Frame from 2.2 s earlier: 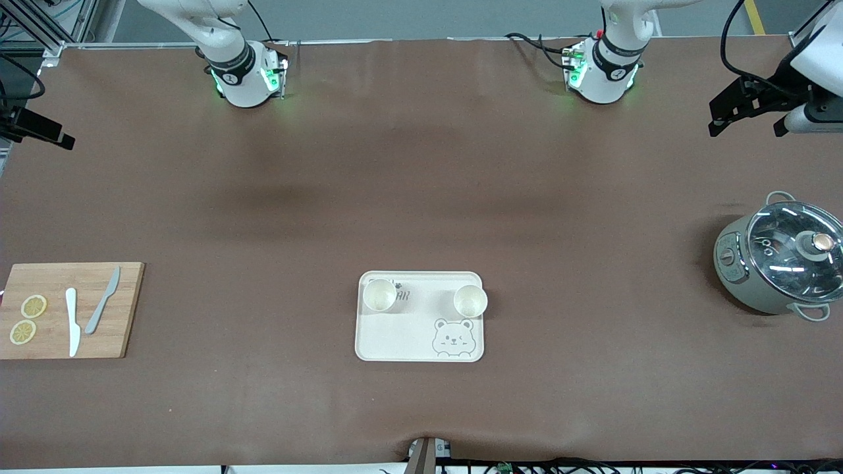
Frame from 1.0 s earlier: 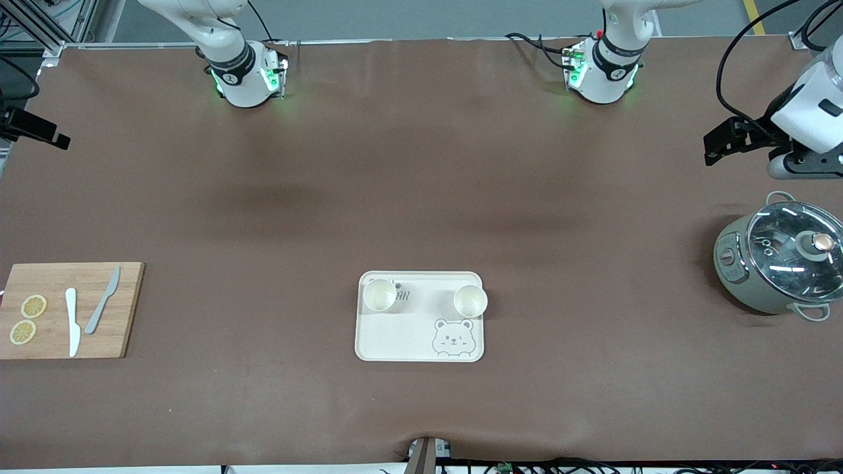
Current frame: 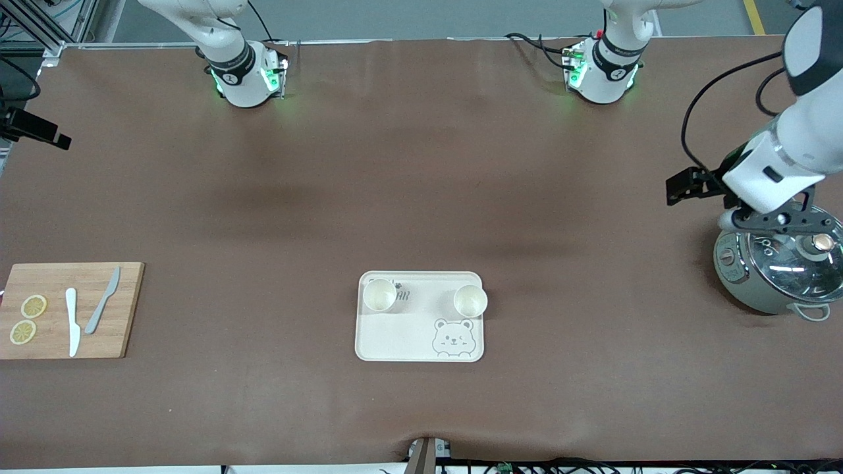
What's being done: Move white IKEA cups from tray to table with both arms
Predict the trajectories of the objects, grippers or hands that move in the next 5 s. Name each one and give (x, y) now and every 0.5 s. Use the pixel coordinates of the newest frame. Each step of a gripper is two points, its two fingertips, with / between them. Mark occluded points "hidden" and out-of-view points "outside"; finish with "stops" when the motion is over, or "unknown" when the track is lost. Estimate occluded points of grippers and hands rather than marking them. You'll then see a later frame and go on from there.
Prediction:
white cup: (470, 302) (470, 302) (470, 302) (470, 302) (470, 302) (478, 306) (487, 311) (544, 294) (583, 275) (593, 264) (598, 257)
robot's left gripper: (671, 200)/(723, 203) (590, 248)/(636, 244) (530, 275)/(571, 269) (490, 290)/(520, 283) (474, 293)/(490, 289) (478, 297)/(479, 296) (497, 307)/(498, 307) (561, 294)/(563, 294) (598, 271)/(599, 270) (610, 259)/(612, 259) (607, 255)/(608, 254)
robot's right gripper: (22, 137)/(68, 144) (22, 137)/(68, 144) (22, 137)/(68, 144) (22, 137)/(68, 144) (21, 137)/(67, 144) (20, 136)/(66, 144) (20, 136)/(67, 144) (24, 139)/(69, 146) (51, 151)/(92, 156) (96, 190)/(136, 193) (177, 240)/(216, 242)

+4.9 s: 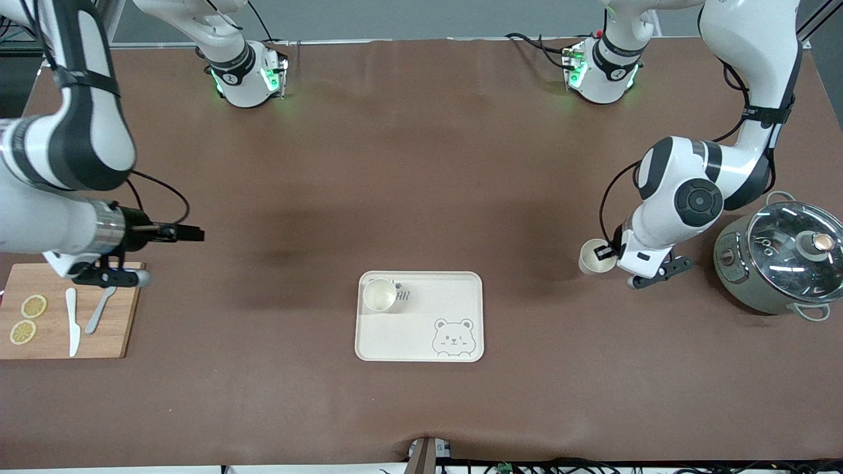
white cup: (381, 295) (381, 295) (381, 295) (381, 295) (381, 295) (381, 295) (374, 294) (325, 278) (254, 253) (187, 220) (192, 218)
robot's left gripper: (607, 254)/(609, 253) (614, 257)/(615, 256) (616, 255)/(618, 255) (607, 265)/(630, 255) (637, 272)/(676, 258) (674, 270)/(719, 256) (692, 252)/(741, 237) (703, 218)/(756, 202) (702, 186)/(758, 174) (684, 156)/(740, 148) (696, 141)/(752, 136)
robot's right gripper: (162, 234)/(200, 235) (220, 247)/(259, 254) (272, 263)/(306, 275) (323, 269)/(353, 284) (354, 273)/(382, 287) (366, 284)/(373, 288) (368, 288)/(369, 289) (327, 281)/(328, 282) (232, 251)/(233, 251) (165, 219)/(166, 219) (177, 217)/(178, 217)

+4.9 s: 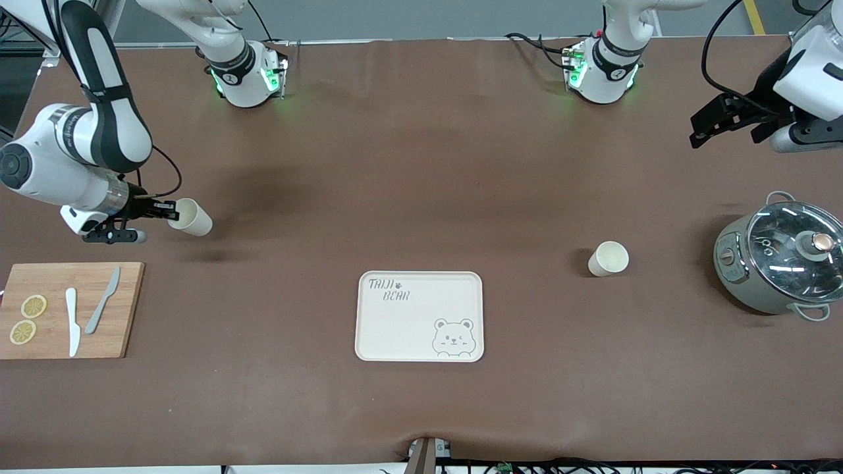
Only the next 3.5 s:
robot's left gripper: (694, 144)/(750, 139) (697, 132)/(752, 127) (712, 131)/(769, 130) (712, 141)/(770, 139) (710, 146)/(767, 144) (711, 149)/(768, 147) (718, 149)/(776, 146) (728, 151)/(786, 148)
robot's right gripper: (174, 217)/(175, 217) (181, 219)/(182, 219) (170, 218)/(187, 218) (107, 235)/(143, 232) (35, 236)/(82, 229) (4, 171)/(56, 167) (5, 153)/(62, 152) (10, 157)/(66, 156)

